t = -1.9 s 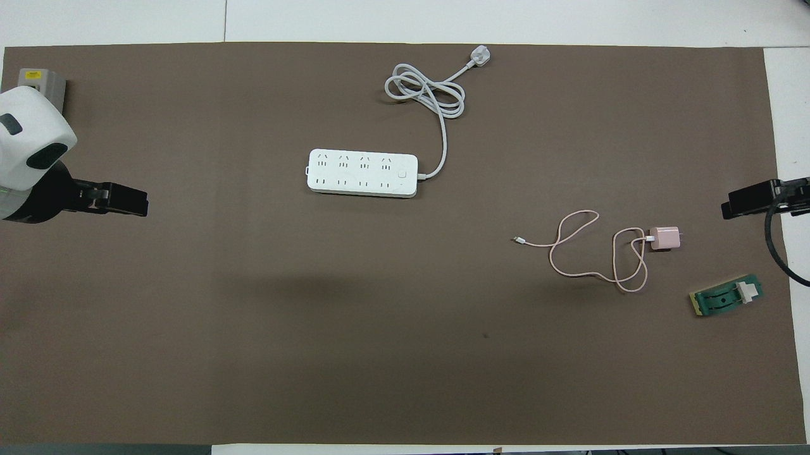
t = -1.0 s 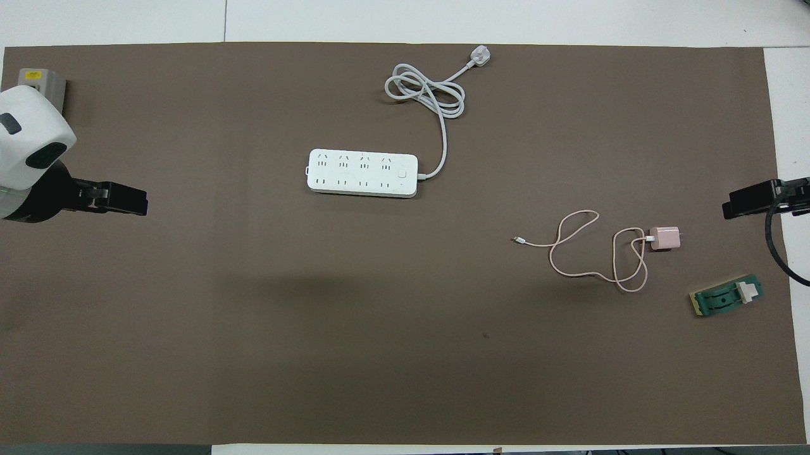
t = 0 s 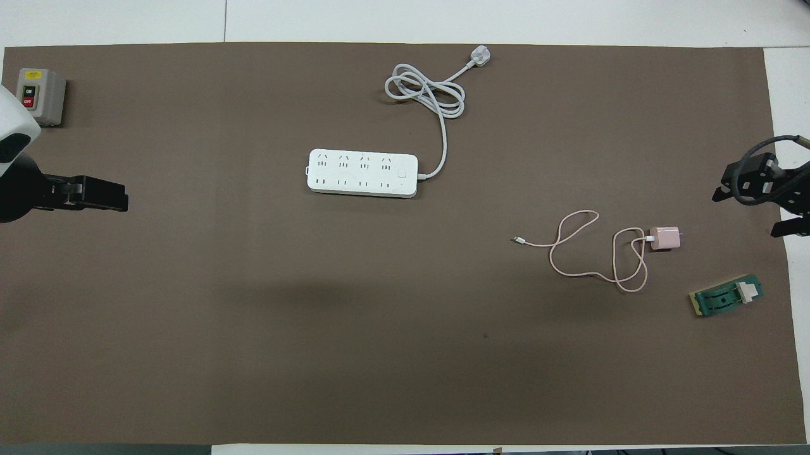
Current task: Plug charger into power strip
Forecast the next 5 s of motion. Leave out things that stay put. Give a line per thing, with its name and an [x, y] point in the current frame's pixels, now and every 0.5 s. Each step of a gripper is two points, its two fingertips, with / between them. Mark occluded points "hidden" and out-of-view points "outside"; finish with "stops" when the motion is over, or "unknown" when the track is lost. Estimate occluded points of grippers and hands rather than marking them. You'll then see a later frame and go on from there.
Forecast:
robot's left gripper: [121, 202]/[51, 202] [140, 181]/[74, 188] [135, 183]/[68, 191] [128, 185]/[60, 195] [157, 181]/[103, 191] [153, 167]/[124, 181] [159, 140]/[156, 157] [196, 121]/[198, 142] [288, 123]/[286, 139] [319, 135]/[322, 152] [323, 168]/[329, 179]
robot's right gripper: [773, 229]/[718, 196] [739, 242]/[706, 194] [704, 233]/[688, 182] [706, 234]/[699, 185] [690, 245]/[674, 199] [687, 253]/[670, 209] [682, 261]/[667, 219] [675, 260]/[661, 218] [678, 265]/[665, 223] [676, 263]/[664, 224] [667, 253]/[661, 232]

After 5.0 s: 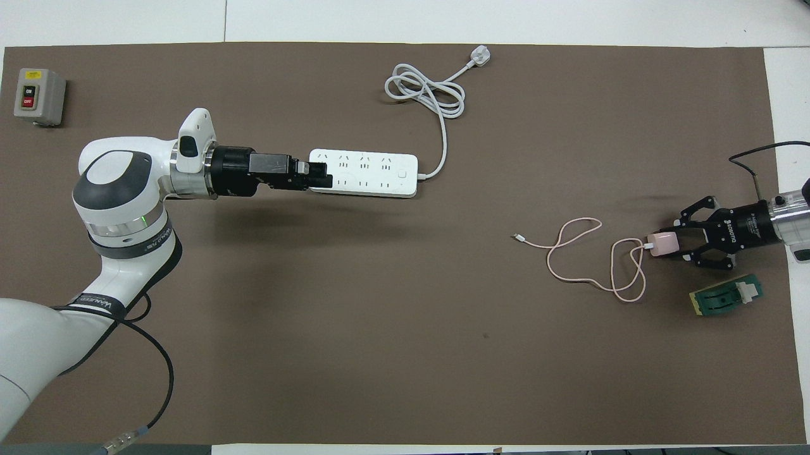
pink charger with cable: [663, 244] [663, 231] [652, 210] [603, 191] [549, 181] [495, 173] [432, 180] [390, 191] stops
robot's left gripper: [324, 169]/[329, 179] [335, 187]/[339, 195] [354, 199]/[358, 209] [371, 204]/[376, 214] [375, 202]/[378, 213] [384, 201]/[385, 213] [384, 199]/[383, 210] [393, 197]/[389, 207] [390, 196]/[386, 205] [379, 189]/[376, 197] [380, 189]/[377, 198]
robot's right gripper: [667, 253]/[661, 232] [667, 241]/[661, 219] [656, 221]/[651, 198] [608, 204]/[602, 179] [550, 195]/[544, 169] [502, 188]/[498, 161] [435, 195]/[433, 169] [393, 208]/[392, 182] stops

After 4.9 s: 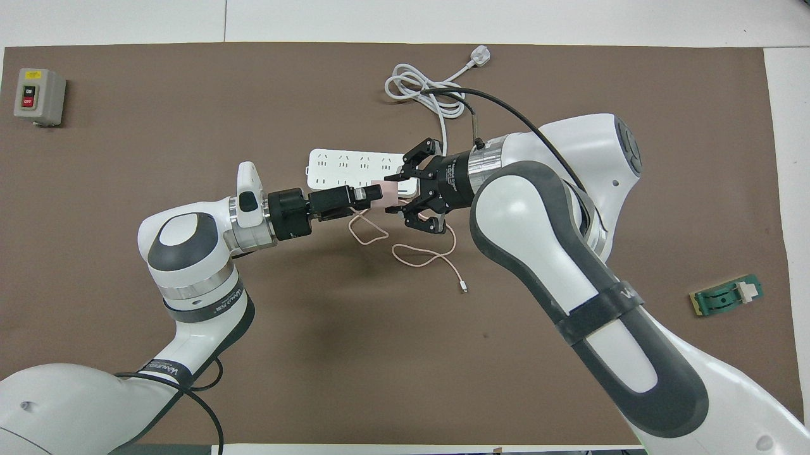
pink charger with cable: [385, 193] [385, 192] [385, 192] [385, 193] [385, 193] [385, 193] [385, 193] [384, 191] [381, 187] [353, 163] [291, 138]
robot's left gripper: [378, 189]/[375, 197] [382, 191]/[379, 199] [385, 191]/[382, 198] [387, 192]/[385, 197] [393, 195]/[391, 198] [392, 195]/[390, 197] [392, 194]/[390, 197] [392, 192]/[390, 194] [390, 191]/[388, 193] [364, 166]/[360, 169] [303, 140]/[297, 145]
robot's right gripper: [389, 209]/[388, 182] [389, 208]/[388, 181] [389, 207]/[389, 180] [388, 209]/[387, 183] [390, 209]/[389, 182] [389, 208]/[389, 182] [389, 208]/[389, 181] [391, 215]/[390, 173] [400, 215]/[397, 161] [480, 220]/[459, 165] [595, 211]/[564, 157]

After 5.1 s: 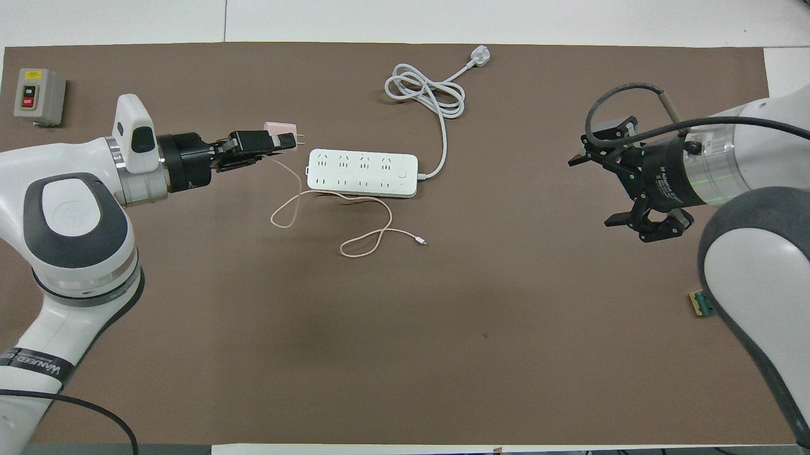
pink charger with cable: [281, 134] [206, 143] hidden hidden [130, 139] [114, 138] [123, 142] [145, 148] [202, 154] [259, 162] hidden
robot's left gripper: [292, 138]/[285, 144] [213, 147]/[196, 154] [192, 145]/[173, 153] [179, 137]/[160, 145] [160, 134]/[142, 146] [143, 138]/[125, 152] [150, 138]/[137, 158] [161, 146]/[152, 166] [218, 151]/[213, 171] [264, 155]/[264, 173] [297, 171]/[300, 188]
robot's right gripper: [606, 216]/[573, 162] [650, 222]/[618, 166] [692, 216]/[647, 171] [719, 216]/[674, 171] [709, 215]/[662, 172] [786, 204]/[726, 180] [795, 198]/[728, 190] [801, 197]/[734, 192] outside/[742, 187] stops

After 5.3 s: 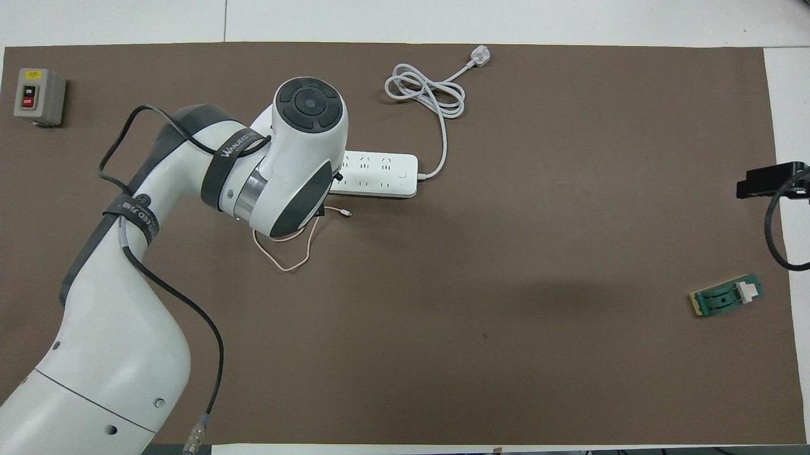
robot's left gripper: [311, 182]/[312, 198] [317, 180]/[318, 196] [321, 174]/[321, 189] stops
robot's right gripper: outside/[743, 190] outside/[743, 190] outside/[743, 190] outside/[743, 190] outside/[743, 190] outside/[743, 190] outside/[743, 190] outside/[743, 190] outside/[743, 190] outside/[743, 190] [808, 213]/[740, 207]

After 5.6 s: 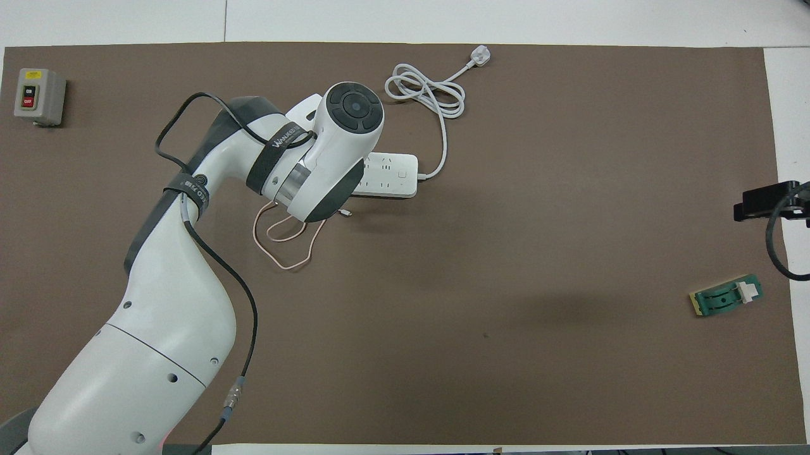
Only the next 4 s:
robot's left gripper: [325, 157]/[322, 200] [291, 115]/[282, 167] [281, 122]/[256, 173] [184, 126]/[132, 167] [83, 144]/[9, 162] [29, 195]/outside outside [2, 197]/outside [43, 194]/outside

